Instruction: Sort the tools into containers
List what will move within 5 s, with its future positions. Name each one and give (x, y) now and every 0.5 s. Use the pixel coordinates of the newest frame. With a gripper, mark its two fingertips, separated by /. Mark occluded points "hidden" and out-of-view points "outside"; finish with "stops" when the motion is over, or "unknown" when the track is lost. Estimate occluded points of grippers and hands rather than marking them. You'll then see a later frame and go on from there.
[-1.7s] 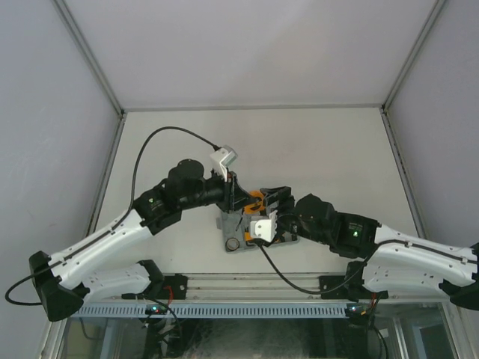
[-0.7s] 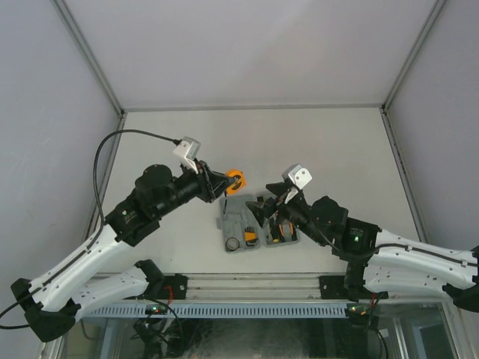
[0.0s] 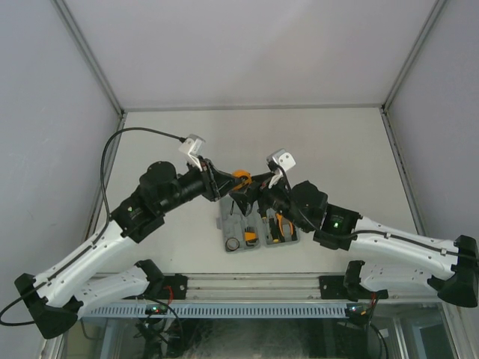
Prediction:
orange tape measure: (241, 180) (241, 180) (241, 182) (236, 190) (231, 199) (231, 202) stops
robot's left gripper: (237, 177)/(240, 178) (239, 178)/(241, 179) (232, 176)/(240, 178) (206, 170)/(217, 170) (187, 184)/(199, 182) (183, 189)/(195, 188) (182, 193)/(195, 192) (182, 193)/(195, 192) (183, 193)/(195, 192) (187, 195)/(199, 194) (188, 196)/(200, 195)
robot's right gripper: (231, 191)/(251, 178) (232, 187)/(248, 178) (231, 188)/(247, 178) (232, 195)/(248, 188) (222, 203)/(238, 198) (225, 206)/(240, 202) stops

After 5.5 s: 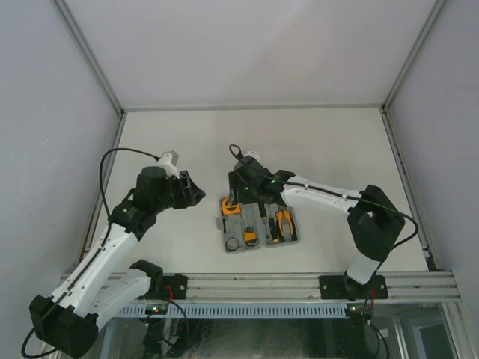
orange tape measure: (231, 206) (231, 206) (231, 206) (231, 206) (231, 206) (231, 205) (232, 204) (232, 201) (233, 199) (233, 197) (233, 195)
robot's left gripper: (194, 194)/(204, 193) (209, 199)/(217, 198) (216, 195)/(222, 194) (222, 200)/(228, 200) (222, 200)/(227, 200) (224, 200)/(227, 200) (226, 197)/(227, 198) (228, 196)/(228, 196) (229, 195)/(229, 195) (230, 191)/(230, 191) (229, 198)/(229, 198)

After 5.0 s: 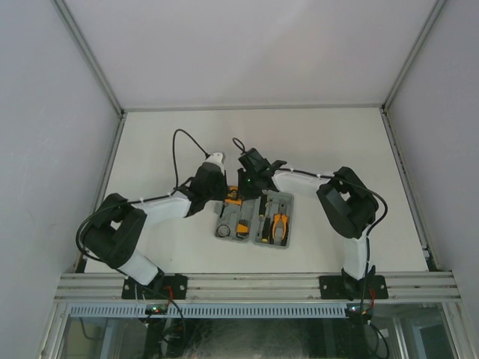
orange tape measure: (233, 195) (234, 201) (234, 209) stops
open grey tool case: (254, 216) (258, 220) (263, 225) stops
robot's left gripper: (229, 194)/(229, 194) (234, 217)/(234, 217) (229, 238)/(229, 238) (220, 218)/(222, 218) (225, 201)/(228, 201) (225, 200)/(229, 200) (224, 202)/(228, 202) stops
robot's right gripper: (237, 200)/(240, 200) (242, 211)/(244, 211) (243, 216)/(246, 215) (240, 207)/(246, 204) (238, 201)/(242, 200) (236, 202)/(239, 200) (231, 202)/(234, 200) (235, 197)/(238, 195) (237, 201)/(239, 199) (233, 201)/(235, 201) (234, 200)/(234, 200)

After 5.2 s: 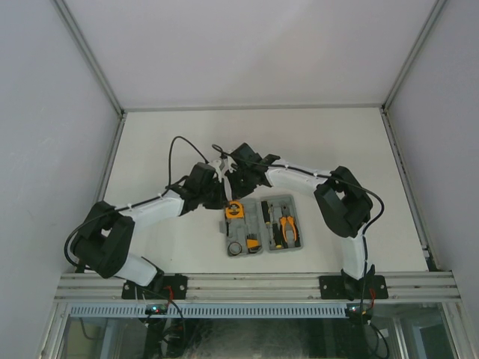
orange tape measure: (234, 209) (235, 214) (236, 219) (237, 220) (237, 221) (237, 221) (236, 221) (233, 221) stops
robot's left gripper: (228, 205)/(228, 205) (227, 215)/(227, 215) (226, 207)/(228, 208) (225, 203)/(228, 203) (225, 202)/(227, 203) (224, 206)/(226, 206) (224, 206)/(227, 207) (224, 211)/(227, 211) stops
robot's right gripper: (234, 200)/(234, 200) (236, 206)/(236, 206) (240, 190)/(245, 188) (246, 219)/(257, 218) (240, 215)/(251, 218) (237, 214)/(246, 218) (238, 217)/(247, 221) (236, 217)/(243, 221) (238, 216)/(241, 218) (240, 211)/(245, 213) (235, 211)/(244, 214)

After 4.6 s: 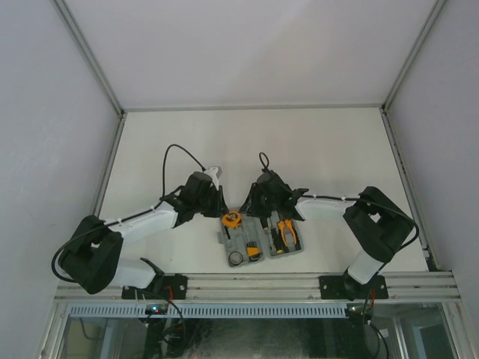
robot's left gripper: (225, 210)/(228, 211) (226, 210)/(227, 210) (226, 213)/(226, 213) (226, 213)/(227, 213) (219, 204)/(222, 204) (215, 207)/(219, 208) (214, 210)/(217, 210) (214, 210)/(217, 210) (215, 210)/(218, 210) (215, 210)/(218, 210) (217, 214)/(220, 214)
robot's right gripper: (240, 211)/(247, 213) (234, 211)/(243, 215) (232, 214)/(240, 218) (233, 214)/(236, 216) (238, 209)/(242, 210) (228, 207)/(231, 207) (229, 209)/(233, 208) (227, 210)/(230, 209) (228, 212)/(231, 210) (229, 206)/(235, 203) (232, 206)/(237, 203)

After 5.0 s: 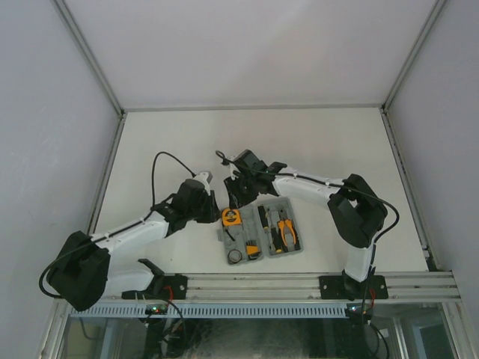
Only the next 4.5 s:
robot's left gripper: (218, 214)/(221, 214) (222, 207)/(225, 207) (225, 208)/(226, 209) (227, 208)/(227, 208) (227, 210)/(227, 210) (219, 213)/(221, 213) (220, 215)/(224, 215) (223, 215)/(225, 215) (228, 212)/(228, 212) (223, 214)/(225, 214)
robot's right gripper: (231, 207)/(237, 204) (232, 208)/(236, 206) (233, 210)/(236, 209) (233, 211)/(235, 210) (232, 214)/(234, 213) stops

